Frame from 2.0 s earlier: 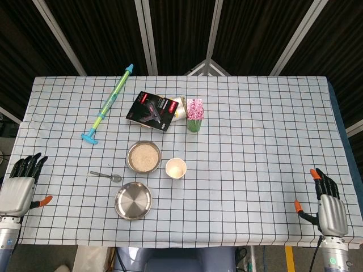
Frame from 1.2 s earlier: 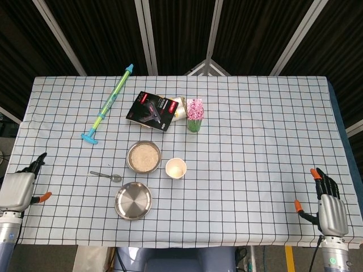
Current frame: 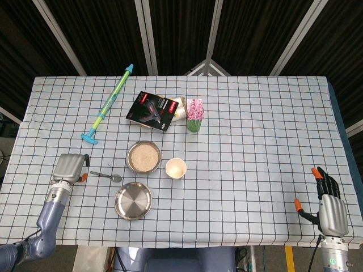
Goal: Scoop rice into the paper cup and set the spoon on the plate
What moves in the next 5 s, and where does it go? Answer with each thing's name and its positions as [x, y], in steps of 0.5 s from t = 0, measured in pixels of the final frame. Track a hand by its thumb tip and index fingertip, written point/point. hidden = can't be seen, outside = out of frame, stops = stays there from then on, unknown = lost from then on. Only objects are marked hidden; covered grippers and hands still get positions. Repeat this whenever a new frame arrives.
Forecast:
metal spoon: [107, 176] [107, 176] [107, 176] [107, 176] [108, 175] [103, 168] [100, 158] [107, 150] [117, 147] [124, 144] [133, 144]
left robot hand: [86, 175]/[88, 165] [93, 175]/[94, 167] [95, 176]/[96, 168] [98, 176]/[98, 171] [98, 175]/[99, 171] [92, 169]/[92, 164] [88, 158]/[89, 154] [96, 148]/[97, 144] [107, 144]/[109, 140] [116, 140]/[118, 137] [126, 139]/[128, 136]

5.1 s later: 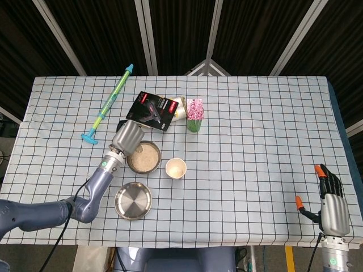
metal spoon: [134, 144] [139, 150] [139, 154] [138, 156] [138, 160] [136, 159] [135, 156] [137, 153] [145, 152] [158, 154] [163, 157]
left robot hand: [128, 139]/[130, 137] [133, 144]/[136, 142] [133, 148]/[135, 145] [129, 152]/[132, 149] [129, 155]/[132, 152] [125, 155]/[128, 151] [123, 153]/[125, 149] [125, 150]/[127, 146] [134, 148]/[136, 144] [147, 150]/[150, 146] [154, 150]/[158, 148]

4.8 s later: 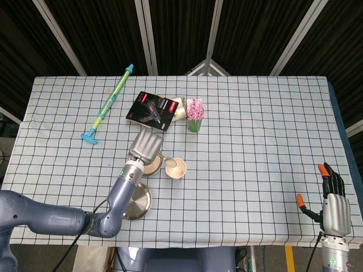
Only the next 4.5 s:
metal spoon: [163, 158] [163, 155] [169, 159] [174, 161] [174, 162] [168, 158] [148, 167] [129, 182] [128, 192] [131, 195]
left robot hand: [154, 152]/[157, 148] [154, 148]/[158, 146] [161, 149]/[166, 148] [166, 148]/[171, 148] [166, 148]/[171, 149] [159, 150]/[163, 148] [137, 163]/[140, 160] [117, 180]/[119, 176] [116, 193]/[118, 185] [114, 192]/[118, 177]

